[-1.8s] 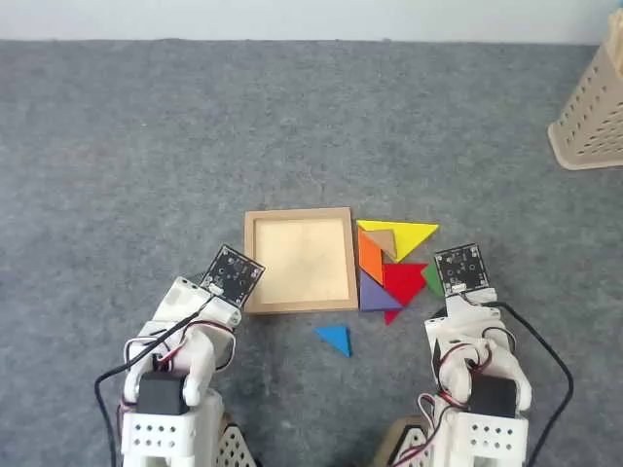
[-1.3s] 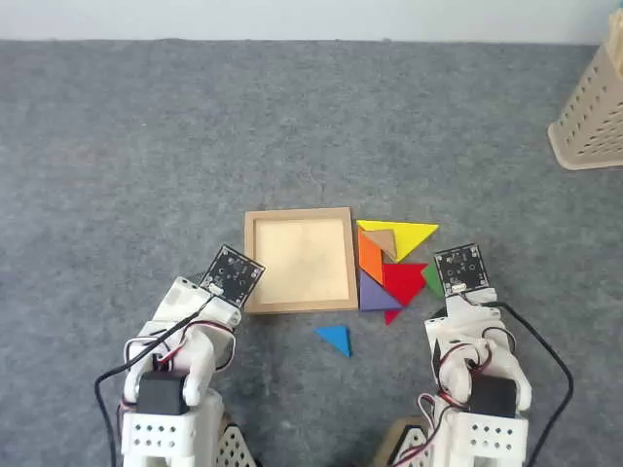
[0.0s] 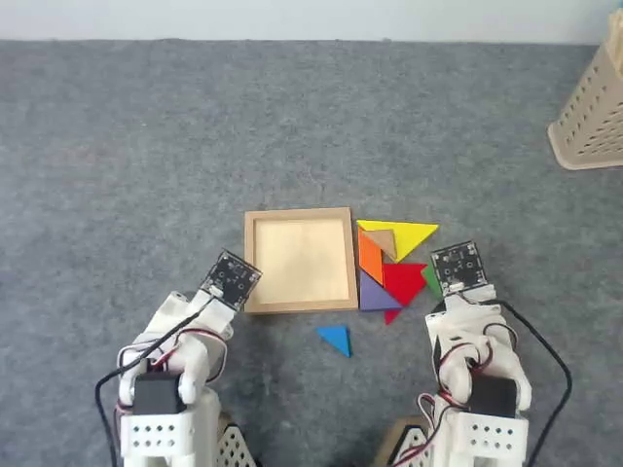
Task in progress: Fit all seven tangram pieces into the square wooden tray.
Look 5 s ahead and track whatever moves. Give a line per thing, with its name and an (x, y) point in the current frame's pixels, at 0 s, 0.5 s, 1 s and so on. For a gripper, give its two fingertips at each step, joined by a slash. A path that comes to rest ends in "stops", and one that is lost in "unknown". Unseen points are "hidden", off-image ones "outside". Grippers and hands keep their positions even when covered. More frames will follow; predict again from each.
large yellow triangle: (398, 236) (398, 236) (398, 236) hidden (416, 229) (423, 234) (432, 240) (439, 245) (439, 245) hidden hidden
small brown triangle: (385, 240) (385, 240) hidden hidden hidden hidden hidden (425, 237) hidden hidden hidden
right gripper: (448, 300)/(456, 299) (463, 268)/(471, 267) (396, 226)/(403, 224) (379, 232)/(385, 227) (400, 219)/(407, 215) (424, 216)/(431, 213) (446, 217)/(453, 215) (455, 221)/(463, 220) (423, 236)/(430, 233) (420, 245)/(427, 241) (424, 248)/(431, 244)

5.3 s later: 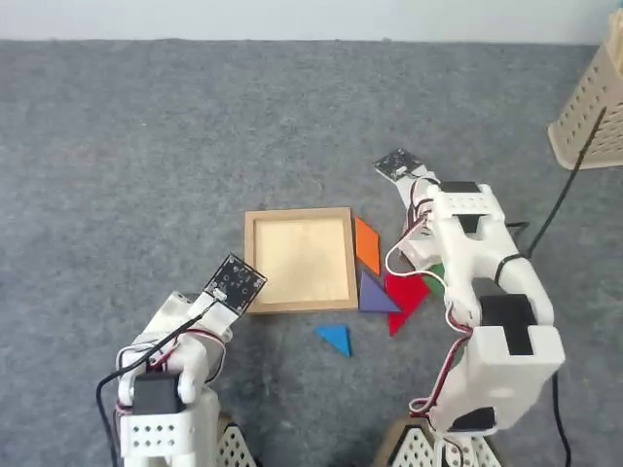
right gripper: (424, 248)/(431, 244) (430, 247)/(437, 243) (437, 235)/(444, 233) (433, 247)/(440, 244) (436, 240)/(446, 237) (436, 225)/(453, 220) (430, 228)/(453, 223) (425, 230)/(452, 226) (422, 232)/(451, 228) (430, 230)/(446, 228) (397, 227)/(408, 225)

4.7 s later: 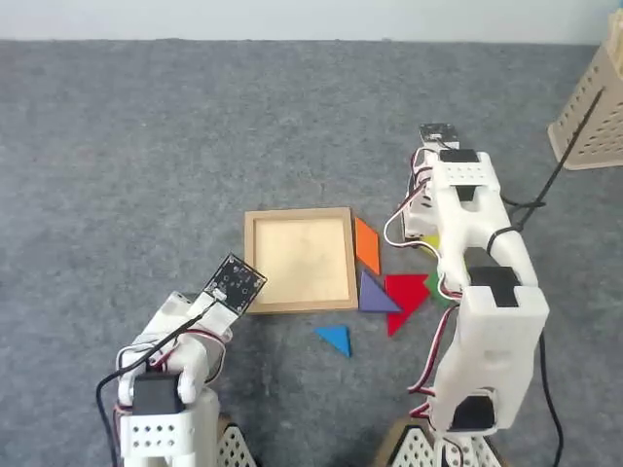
large yellow triangle: (449, 240) hidden hidden hidden (305, 233) (301, 232) (299, 242) (296, 253) (297, 245) (300, 233) (300, 233)
right gripper: (433, 230)/(444, 228) (374, 226)/(384, 222) (317, 224)/(327, 219) (306, 222)/(315, 216) (295, 220)/(303, 213) (309, 218)/(317, 212) (306, 225)/(317, 218) (304, 240)/(317, 233) (315, 248)/(325, 244) (318, 232)/(328, 227) (349, 219)/(359, 214)

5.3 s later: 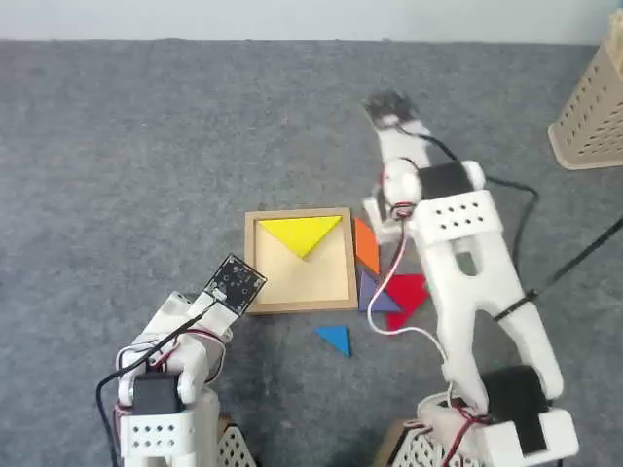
large red triangle: (405, 296) (405, 296) (415, 288) (421, 283) (422, 280) (425, 275) (428, 271) (426, 269) (412, 266) (399, 263) (393, 260)
green square: hidden hidden hidden hidden hidden (465, 277) (472, 277) (480, 278) (475, 277) (470, 276) (467, 275)
right gripper: (392, 210)/(403, 206) (398, 274)/(409, 271) (406, 263)/(417, 260) (408, 254)/(422, 253) (397, 269)/(428, 269) (397, 265)/(433, 267) (401, 256)/(438, 262) (412, 246)/(448, 258) (405, 246)/(442, 252) (397, 246)/(435, 247) (391, 247)/(428, 242)

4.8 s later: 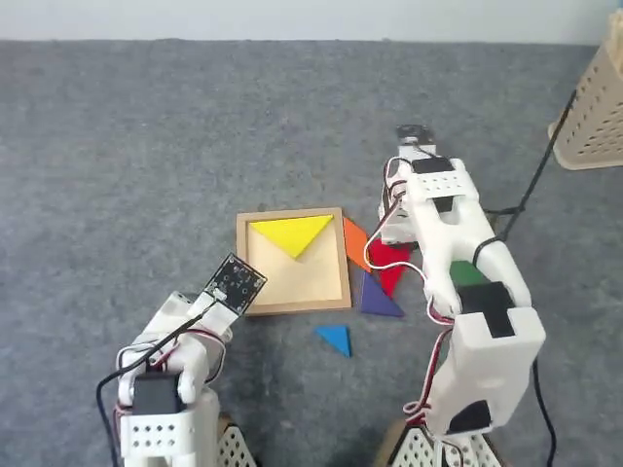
square wooden tray: (293, 262) (293, 262) (293, 262) (293, 262) (293, 262) (293, 262) (293, 262) (293, 262) (307, 261) (313, 261) (315, 260)
large red triangle: (391, 261) (396, 260) (409, 262) (417, 265) (414, 265) (409, 263) (371, 267) (334, 271) (347, 263) (325, 262) (295, 263)
orange parallelogram: (357, 244) (357, 244) (357, 244) (357, 244) (357, 244) (357, 244) (357, 244) (357, 244) hidden hidden (377, 240)
purple triangle: (377, 300) (377, 300) (377, 300) (377, 300) (377, 300) (377, 300) hidden hidden (391, 299) stops
right gripper: (392, 246)/(431, 243) (388, 247)/(424, 240) (392, 252)/(425, 241) (392, 256)/(426, 248) (392, 255)/(419, 251) (402, 249)/(415, 248) (364, 253)/(376, 251) (325, 257)/(337, 253) (339, 250)/(351, 247) (317, 249)/(329, 246) (287, 252)/(299, 248)

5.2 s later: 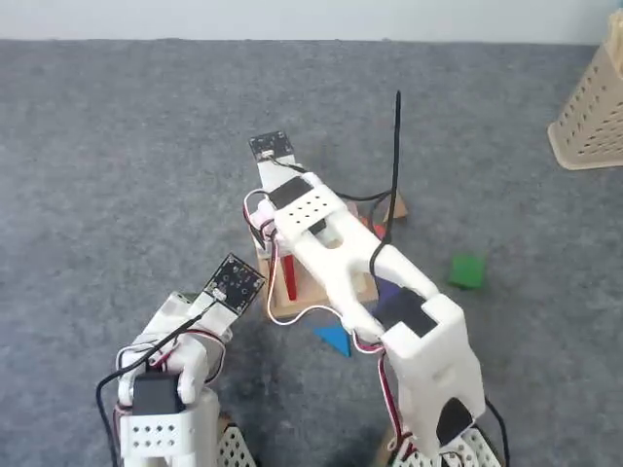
orange parallelogram: (377, 240) (380, 241) (380, 241) (380, 240) (380, 239) (373, 243) (356, 254) (338, 266) (328, 277) (317, 285) (311, 289)
right gripper: (281, 252)/(294, 249) (278, 248)/(303, 242) (297, 224)/(321, 217) (325, 230)/(349, 222) (352, 236)/(376, 227) (363, 244)/(385, 235) (349, 257)/(365, 246) (334, 270)/(346, 256) (327, 283)/(331, 267) (320, 292)/(319, 275) (314, 296)/(312, 278)

